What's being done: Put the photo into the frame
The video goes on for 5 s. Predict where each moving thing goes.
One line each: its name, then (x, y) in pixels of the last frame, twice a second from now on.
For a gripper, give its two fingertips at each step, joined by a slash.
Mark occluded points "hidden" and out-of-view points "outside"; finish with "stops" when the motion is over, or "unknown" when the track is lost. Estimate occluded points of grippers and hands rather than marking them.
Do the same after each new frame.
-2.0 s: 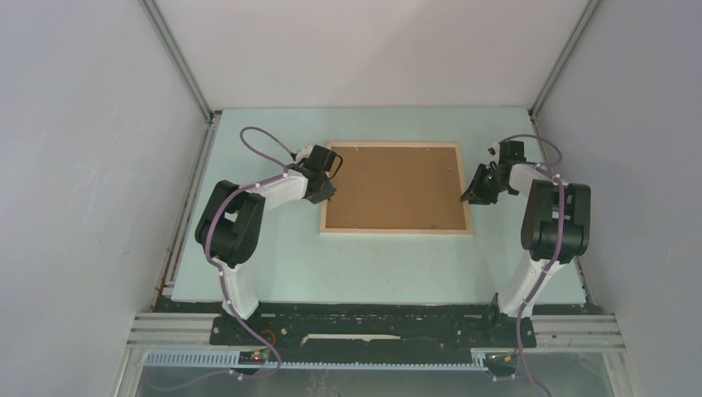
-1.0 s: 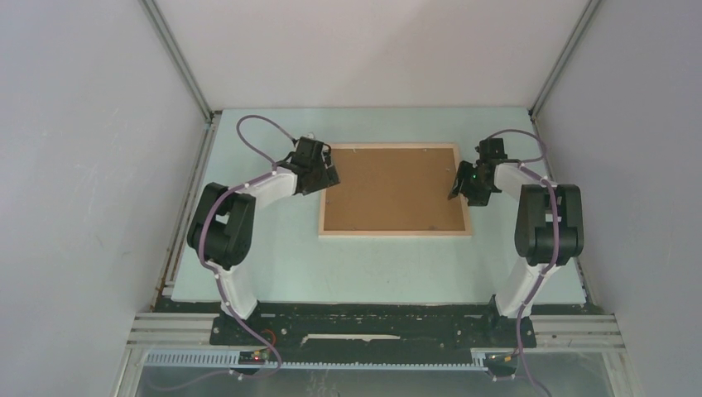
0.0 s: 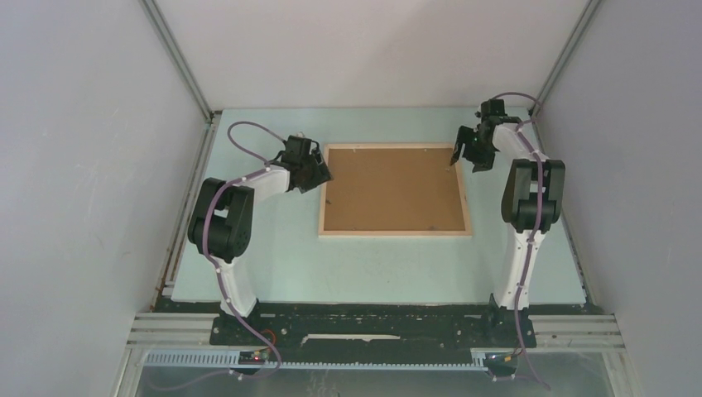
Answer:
robot's left gripper: (316, 185)/(332, 177) (318, 185)/(332, 177) (321, 184)/(329, 180) (321, 184)/(327, 181) (321, 184)/(326, 182) (321, 184)/(325, 182) (321, 184)/(325, 182) (321, 184)/(325, 182) (321, 184)/(325, 182) (314, 190)/(330, 181) (297, 200)/(318, 187)
robot's right gripper: (453, 164)/(473, 170) (449, 170)/(465, 173) (447, 171)/(460, 173) (449, 171)/(459, 172) (450, 170)/(460, 171) (443, 170)/(458, 171) (444, 167)/(457, 168) (449, 165)/(456, 166) (452, 164)/(455, 165) (441, 179)/(462, 182) (424, 211)/(448, 211)

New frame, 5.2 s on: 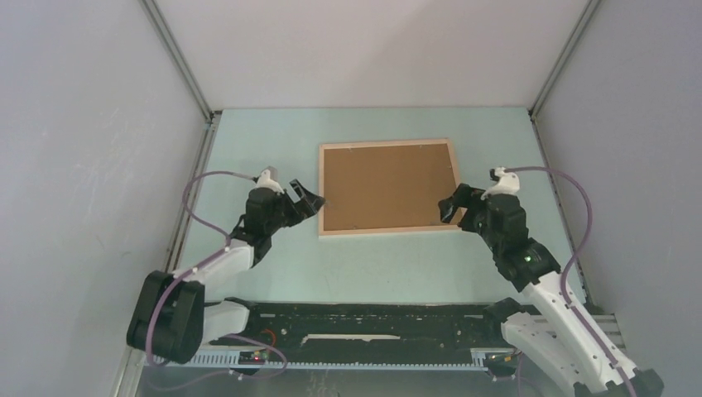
wooden picture frame: (391, 185) (391, 185) (391, 185) (391, 185) (391, 185) (388, 188) (382, 217) (381, 233) (381, 223) (377, 215) (374, 211)
robot's left gripper: (303, 209)/(323, 199) (321, 206)/(343, 205) (320, 207)/(342, 205) (319, 202)/(341, 200) (317, 204)/(339, 202) (316, 204)/(339, 202) (313, 204)/(335, 202) (312, 204)/(334, 202) (319, 213)/(342, 211) (319, 180)/(342, 171) (308, 189)/(327, 175)
robot's right gripper: (442, 203)/(470, 208) (434, 215)/(451, 233) (397, 211)/(407, 228) (392, 223)/(399, 237) (397, 228)/(401, 238) (405, 228)/(405, 228) (426, 236)/(426, 236) (439, 234)/(439, 234) (438, 228)/(438, 228) (432, 216)/(432, 217) (425, 200)/(443, 205)

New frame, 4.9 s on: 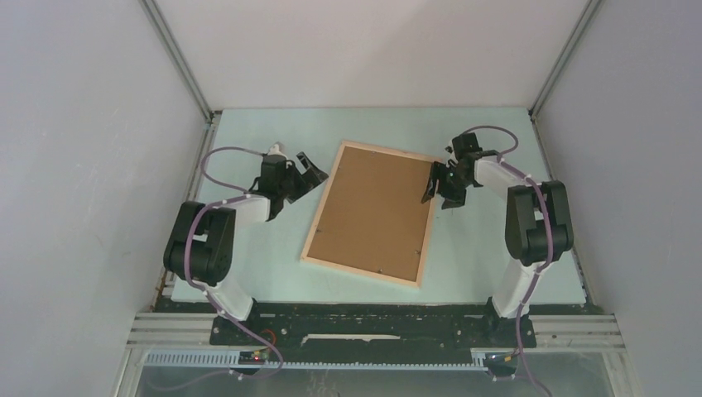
robot's left gripper: (306, 189)/(326, 175) (316, 188)/(335, 174) (317, 191)/(336, 177) (317, 191)/(336, 177) (317, 188)/(336, 174) (317, 185)/(335, 171) (315, 185)/(334, 171) (311, 191)/(332, 180) (331, 230)/(358, 227) (353, 239)/(382, 246) (399, 259)/(424, 284)
robot's right gripper: (425, 201)/(442, 207) (434, 184)/(458, 194) (431, 172)/(450, 182) (427, 184)/(442, 190) (430, 185)/(438, 189) (434, 186)/(436, 187) (418, 190)/(440, 196) (417, 216)/(438, 221) (417, 219)/(429, 223) (424, 228)/(424, 228) (422, 226)/(422, 226)

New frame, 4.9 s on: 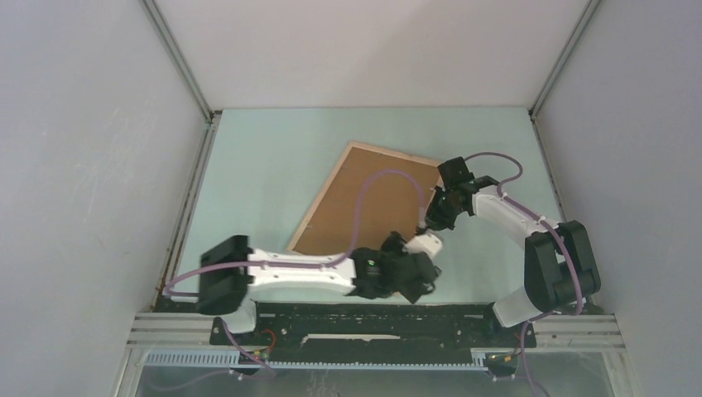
wooden picture frame: (370, 212) (367, 206) (363, 202) (360, 195) (352, 177) (309, 168) (271, 166) (263, 176) (275, 197) (278, 203) (279, 203)
robot's left gripper: (392, 258)/(418, 281) (389, 246)/(408, 268) (379, 245)/(390, 258) (378, 246)/(381, 248) (365, 208)/(366, 209) (296, 167)/(297, 167) (241, 171)/(242, 170) (231, 194)/(232, 193) (234, 231)/(234, 231) (232, 232)/(235, 229) (252, 187)/(275, 184)
robot's right gripper: (423, 227)/(423, 227) (421, 223)/(421, 223) (417, 216)/(417, 216) (425, 198)/(429, 201) (463, 169)/(481, 173) (456, 185)/(473, 190) (421, 209)/(437, 213) (386, 224)/(401, 226) (356, 224)/(369, 227) (360, 223)/(372, 226) (414, 194)/(438, 189)

